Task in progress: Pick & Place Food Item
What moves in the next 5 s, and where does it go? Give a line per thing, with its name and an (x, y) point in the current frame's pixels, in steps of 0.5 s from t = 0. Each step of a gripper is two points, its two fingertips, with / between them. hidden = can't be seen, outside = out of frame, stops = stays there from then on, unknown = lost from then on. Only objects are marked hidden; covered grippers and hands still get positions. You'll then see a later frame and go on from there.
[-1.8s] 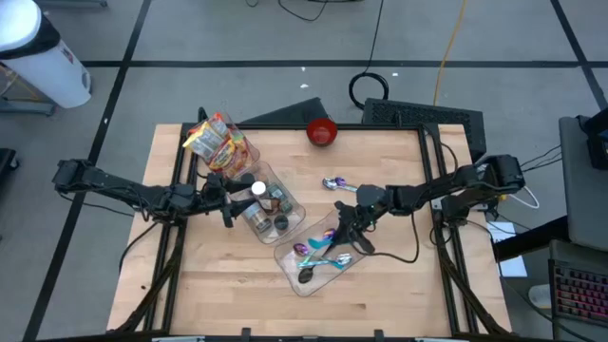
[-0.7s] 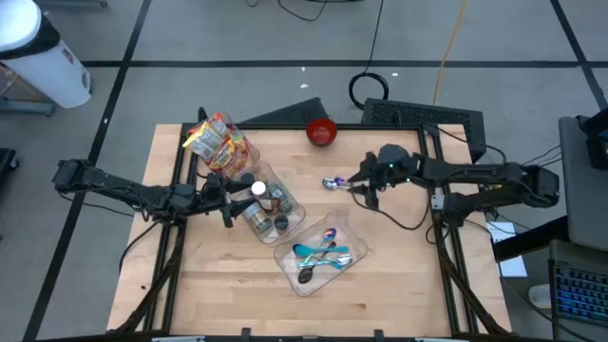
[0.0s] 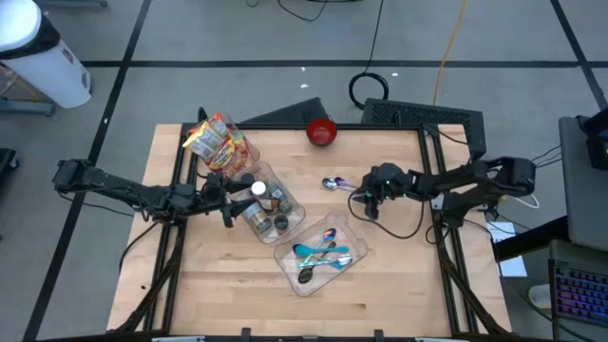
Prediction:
silver spoon: (350, 188) (350, 188) (350, 188) (350, 189) (350, 190) (350, 191) (337, 186) (325, 220) (322, 249) (323, 253) (324, 257)
robot's right gripper: (352, 197)/(353, 192) (353, 205)/(353, 201) (351, 192)/(353, 185) (352, 200)/(353, 193) (356, 196)/(357, 193) (351, 193)/(351, 192) (339, 188)/(339, 187) (327, 220)/(326, 218) (330, 246)/(329, 244) (329, 249)/(327, 246) (329, 242)/(325, 235)

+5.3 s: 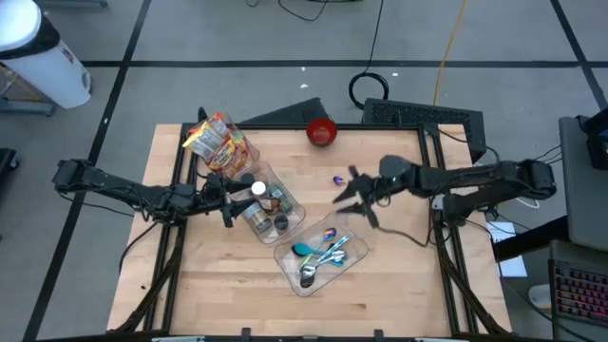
small purple spoon: (353, 185) (353, 185) (353, 185) (354, 180) (355, 177) (356, 180) (348, 183) (337, 200) (335, 235) (334, 260) (332, 268)
robot's right gripper: (335, 214)/(332, 206) (350, 170)/(352, 163) (348, 186)/(351, 175) (351, 189)/(353, 184) (358, 188)/(358, 188) (346, 182)/(347, 182) (338, 179)/(338, 179) (326, 200)/(326, 200) (327, 252)/(327, 252) (329, 263)/(326, 255) (356, 250)/(351, 239)

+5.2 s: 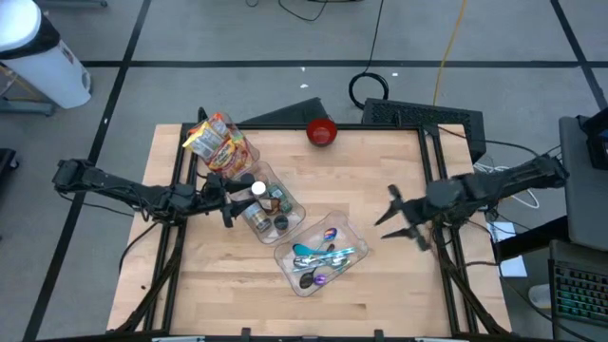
robot's left gripper: (252, 185)/(256, 199) (252, 185)/(256, 199) (252, 184)/(256, 199) (233, 181)/(232, 201) (229, 181)/(229, 202) (237, 191)/(237, 210) stops
robot's right gripper: (378, 239)/(373, 228) (387, 220)/(383, 209) (393, 213)/(389, 203) (392, 213)/(388, 203) (392, 213)/(388, 203) (387, 219)/(383, 209) (379, 207)/(379, 197) stops

